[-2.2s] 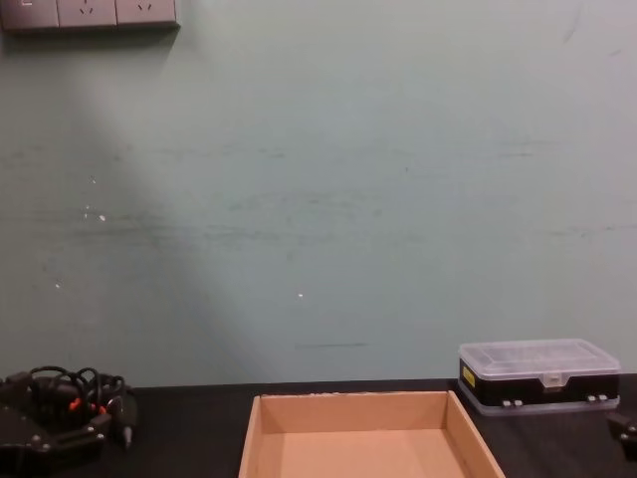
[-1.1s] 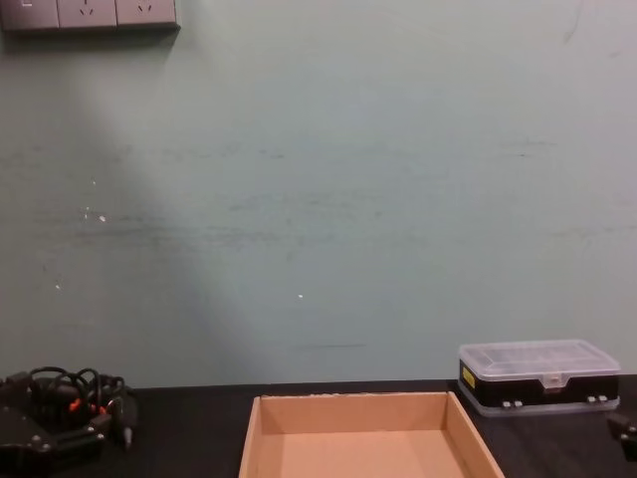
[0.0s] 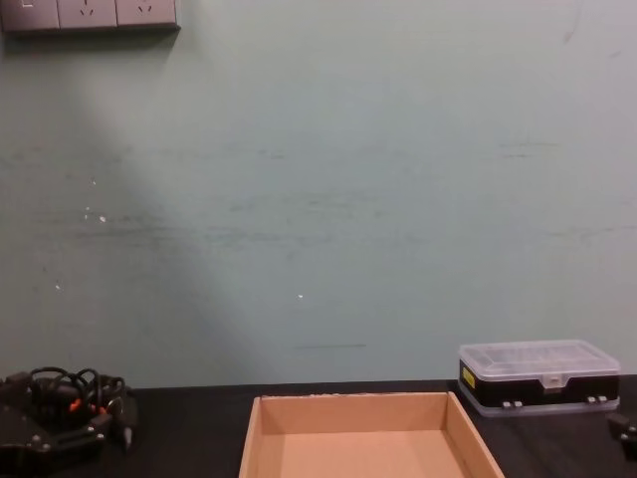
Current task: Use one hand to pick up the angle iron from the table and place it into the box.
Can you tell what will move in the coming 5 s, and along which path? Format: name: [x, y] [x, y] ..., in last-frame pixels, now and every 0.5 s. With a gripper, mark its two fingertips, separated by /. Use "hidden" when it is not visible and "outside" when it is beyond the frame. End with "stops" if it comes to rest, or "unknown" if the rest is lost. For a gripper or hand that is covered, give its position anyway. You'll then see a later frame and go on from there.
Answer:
robot's right gripper: [616, 427]/outside [612, 415]/outside [609, 413]/outside outside outside outside outside outside outside outside outside

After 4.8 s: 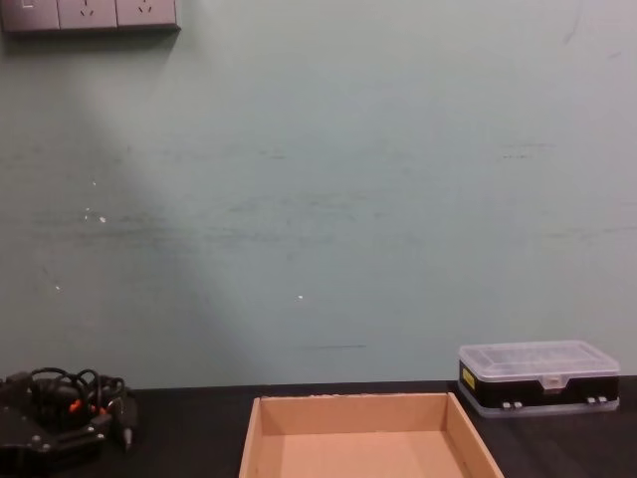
silver angle bracket: hidden hidden hidden [527, 394] [468, 364] [420, 389] [389, 421] [382, 442] [382, 449] stops
robot's right gripper: outside outside outside [514, 368]/[542, 352] [447, 337]/[473, 323] [400, 378]/[425, 361] [370, 408]/[394, 390] [362, 433]/[386, 416] [352, 438]/[397, 406] [353, 430]/[406, 393] [382, 384]/[434, 348]

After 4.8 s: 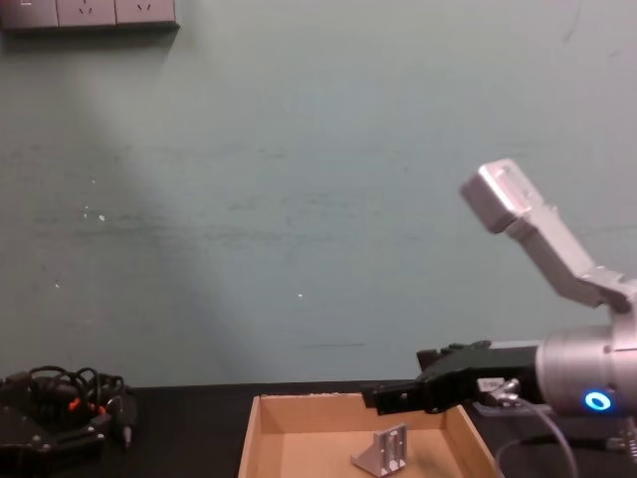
robot's right gripper: [367, 398]/[420, 363] [425, 366]/[476, 331] [499, 370]/[539, 331] [615, 476]/[598, 399] outside outside outside outside outside outside outside

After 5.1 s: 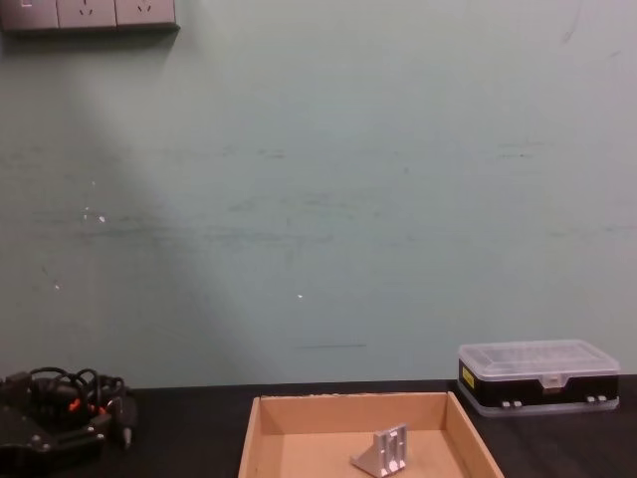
silver angle bracket: hidden hidden hidden hidden [517, 453] [491, 432] [456, 409] [434, 432] [420, 449] [417, 459] [415, 469]
robot's right gripper: outside outside outside outside [516, 460]/[516, 455] [479, 409]/[480, 404] [440, 384]/[442, 380] [412, 404]/[414, 401] [401, 438]/[403, 435] [402, 458]/[404, 455] [401, 458]/[403, 454]

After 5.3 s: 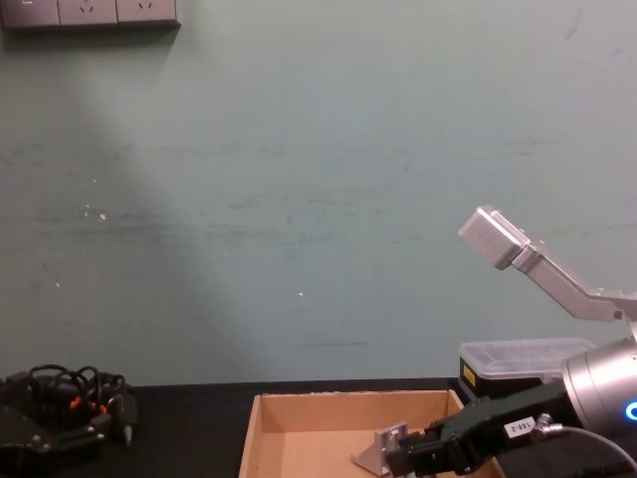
robot's right gripper: [394, 463]/[404, 452] [385, 473]/[410, 442] [386, 439]/[418, 400] outside/[433, 439] outside outside outside outside outside outside [312, 391]/[335, 368]

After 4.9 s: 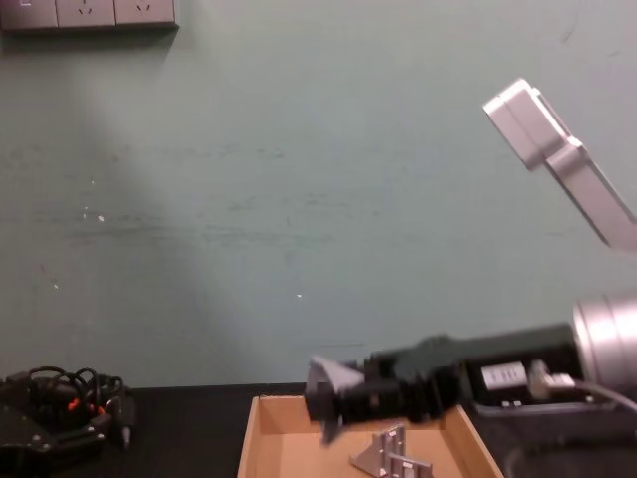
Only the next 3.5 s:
silver angle bracket: [333, 397] [327, 396] [321, 446] [322, 458] [323, 471] stops
robot's right gripper: [312, 409]/[334, 383] [305, 403]/[329, 382] [296, 453]/[321, 431] [291, 462]/[318, 436] [283, 466]/[326, 426] [341, 371]/[382, 335] [437, 397]/[479, 355] [434, 389]/[476, 347]

